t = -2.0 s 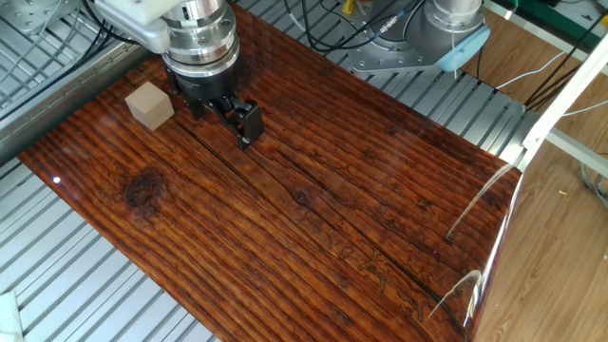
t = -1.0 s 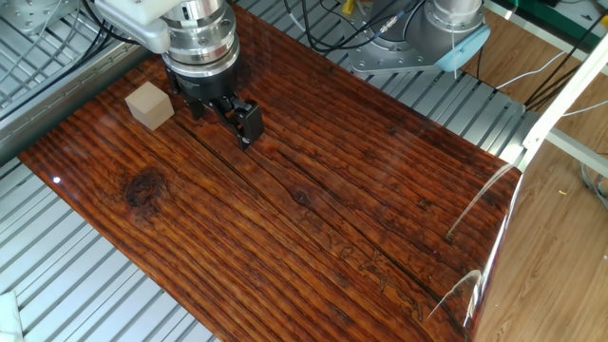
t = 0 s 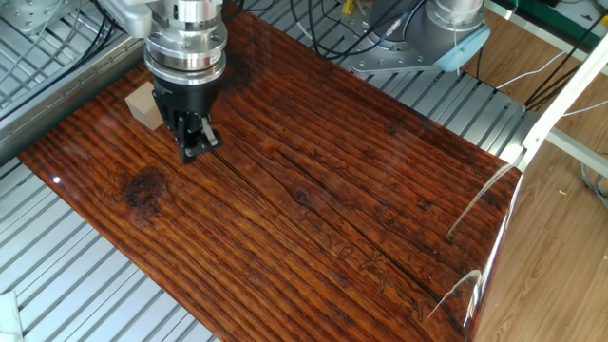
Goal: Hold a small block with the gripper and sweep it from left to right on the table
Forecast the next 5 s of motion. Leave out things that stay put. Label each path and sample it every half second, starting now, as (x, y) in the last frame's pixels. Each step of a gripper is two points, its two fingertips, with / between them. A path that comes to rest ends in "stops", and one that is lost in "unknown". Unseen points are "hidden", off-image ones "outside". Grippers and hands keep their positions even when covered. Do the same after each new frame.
gripper: (187, 156)/(186, 156) (203, 153)/(202, 152) (204, 150)/(204, 149) (209, 147)/(209, 147) (215, 140)/(215, 139) (214, 138)/(213, 138) (221, 140)/(220, 140) (223, 150)/(222, 150) (222, 146)/(221, 146) (209, 141)/(209, 141) (163, 117)/(163, 116)

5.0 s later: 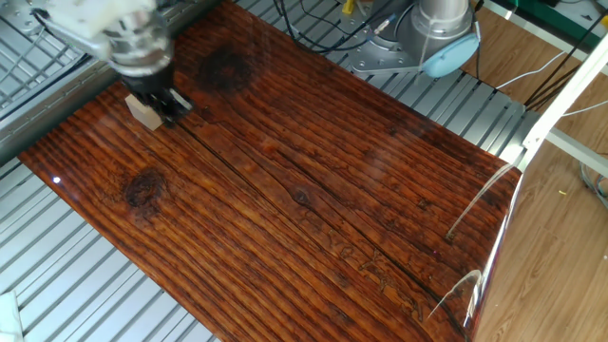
gripper: (169, 121)/(169, 121) (146, 102)/(145, 102) (146, 100)/(145, 100) (149, 99)/(142, 95) (159, 101)/(140, 91) (157, 98)/(129, 84) (156, 102)/(122, 85) (153, 112)/(120, 93) (156, 115)/(125, 97) (162, 116)/(131, 98) (160, 115)/(136, 101)

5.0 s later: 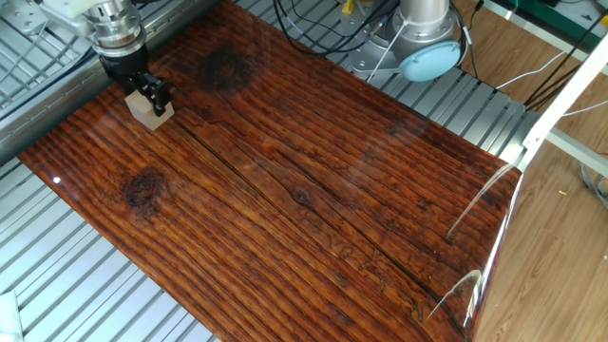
gripper: (160, 115)/(137, 102) (159, 115)/(137, 101) (158, 114)/(140, 103) (156, 112)/(144, 104) (156, 112)/(145, 105) (155, 113)/(145, 106) (154, 113)/(146, 107) (153, 112)/(148, 108) (153, 112)/(150, 110) (152, 112)/(151, 111) (155, 113)/(154, 113)

